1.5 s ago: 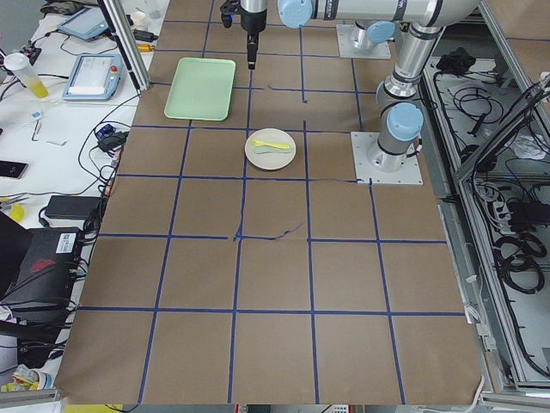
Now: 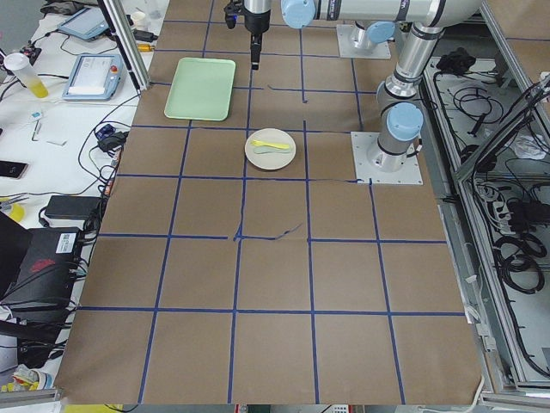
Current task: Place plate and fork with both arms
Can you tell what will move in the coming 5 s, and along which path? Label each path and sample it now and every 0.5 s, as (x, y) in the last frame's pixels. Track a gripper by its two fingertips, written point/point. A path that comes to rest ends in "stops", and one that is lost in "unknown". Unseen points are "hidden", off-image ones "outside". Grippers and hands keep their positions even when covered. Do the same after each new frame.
white round plate: (270, 149) (270, 149) (270, 149) (270, 149) (270, 149) (270, 149) (270, 149) (266, 148) (259, 147) (240, 131) (218, 112)
pale green spoon: (272, 151) (272, 151) (272, 151) (272, 151) (272, 151) (272, 151) (272, 151) (268, 150) (261, 148) hidden hidden
robot's left gripper: (255, 71)/(256, 54) (256, 70)/(257, 53) (256, 74)/(257, 57) (257, 124)/(258, 105) (265, 170)/(264, 150) (272, 178)/(270, 162) (273, 175)/(272, 167) (272, 177)/(272, 176) (260, 167)/(260, 165) (242, 144)/(242, 143) (220, 129)/(220, 128)

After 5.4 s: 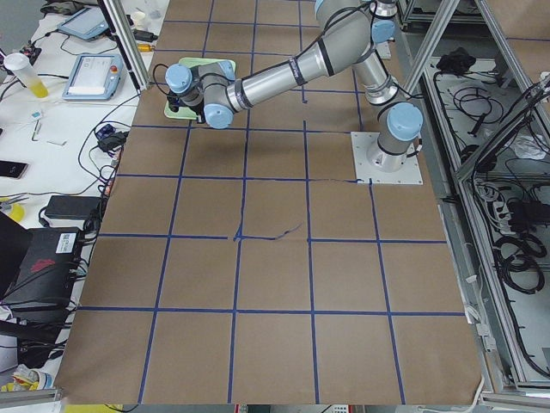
white round plate: (198, 95) (199, 87) (200, 81) stops
robot's left gripper: (206, 112)/(206, 111) (201, 103)/(201, 102) (201, 101)/(201, 100) (202, 100)/(202, 99) (202, 100)/(202, 98) (200, 103)/(200, 87) (208, 108)/(208, 87) (229, 102)/(231, 82) (249, 73)/(249, 54) (262, 74)/(260, 56) (264, 74)/(262, 57)
robot's right gripper: outside outside outside outside outside outside outside outside outside outside (254, 2)/outside

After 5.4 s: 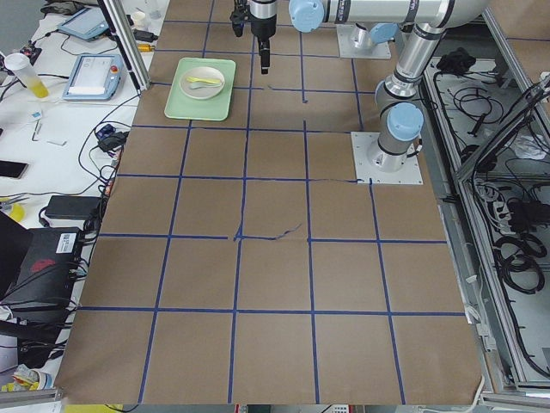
robot's right gripper: (239, 31)/(239, 18) (219, 55)/(220, 42) (208, 66)/(210, 54) (202, 73)/(206, 62) (203, 79)/(206, 71) (203, 83)/(206, 76) stops

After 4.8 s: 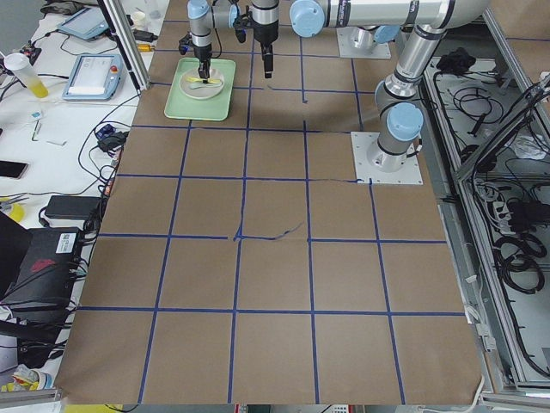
yellow plastic fork: (204, 80) (203, 78) (202, 76) (202, 64) (203, 56) (206, 60) (208, 65) stops
robot's right gripper: (206, 84)/(208, 78) (207, 83)/(208, 80) (206, 80)/(206, 77) (202, 66)/(202, 64) (207, 59)/(208, 57) (209, 66)/(210, 64) (212, 68)/(212, 66) (211, 64)/(211, 57) (223, 31)/(223, 20) outside outside

